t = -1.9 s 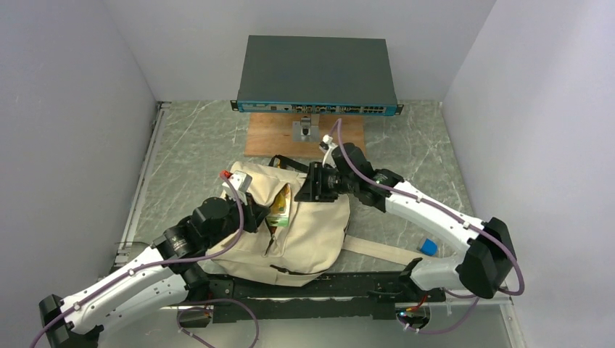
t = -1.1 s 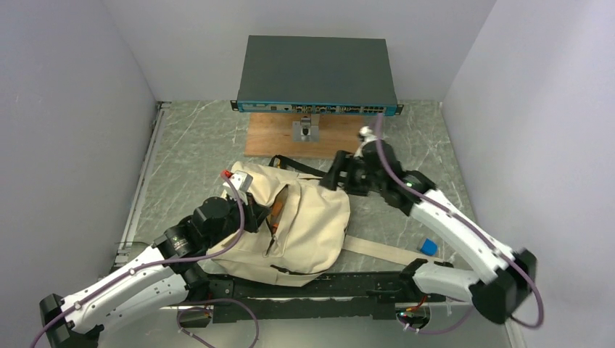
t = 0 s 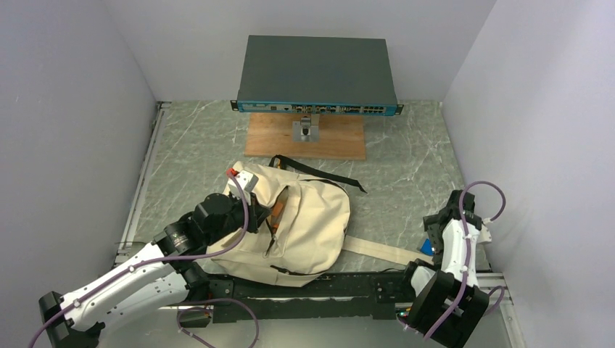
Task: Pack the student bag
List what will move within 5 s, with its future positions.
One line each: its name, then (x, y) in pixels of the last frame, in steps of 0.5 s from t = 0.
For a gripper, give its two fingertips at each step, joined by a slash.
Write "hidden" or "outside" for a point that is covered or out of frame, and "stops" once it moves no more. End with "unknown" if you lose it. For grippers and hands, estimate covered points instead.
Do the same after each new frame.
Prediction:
small blue eraser: (429, 247) (425, 239) hidden hidden (411, 208) hidden (296, 200) (282, 209) hidden (277, 208) hidden
robot's right gripper: (429, 232)/(436, 260) (415, 222)/(423, 241) (384, 201)/(402, 215) (404, 199)/(424, 218) (406, 205)/(416, 213) (376, 182)/(388, 186) (292, 220)/(299, 217) (269, 218)/(286, 211) (269, 213)/(273, 212) (288, 212)/(293, 211) (281, 217)/(291, 212)

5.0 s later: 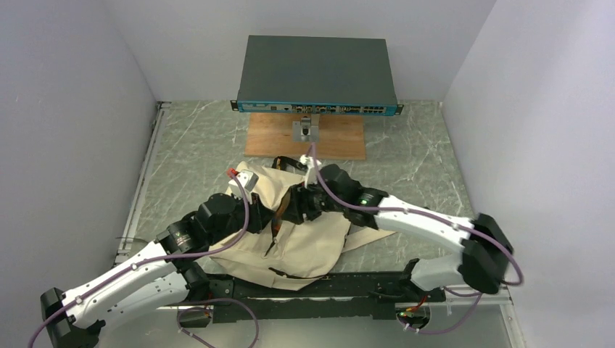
robot's left gripper: (272, 211)/(276, 213) (239, 208)/(261, 214) (220, 218)/(242, 223) (219, 219)/(241, 224) (258, 234)/(274, 238) (274, 232)/(284, 234) (279, 239)/(283, 239) (271, 248)/(275, 249) (273, 207)/(292, 214) (281, 218)/(287, 220) (283, 230)/(283, 230)
robot's right gripper: (282, 217)/(293, 211) (282, 260)/(279, 236) (266, 260)/(259, 244) (265, 244)/(265, 244) (270, 205)/(270, 205) (274, 200)/(274, 200) (286, 178)/(286, 178) (282, 156)/(282, 156) (279, 160)/(279, 160) (283, 167)/(283, 167) (279, 161)/(279, 161)

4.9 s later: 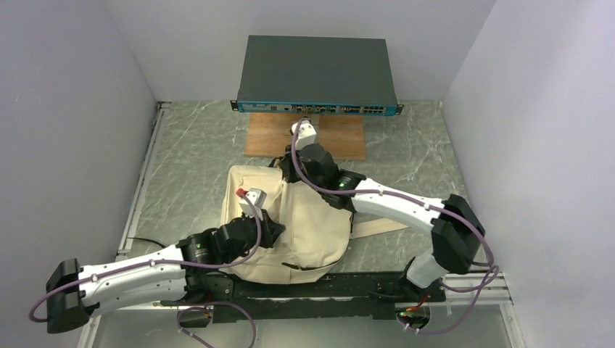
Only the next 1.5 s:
robot's left gripper: (284, 228)/(284, 228) (283, 231)/(283, 231) (278, 238)/(293, 243) (247, 182)/(270, 195)
robot's right gripper: (281, 162)/(281, 162) (278, 159)/(278, 159) (280, 151)/(295, 144) (352, 155)/(384, 145)

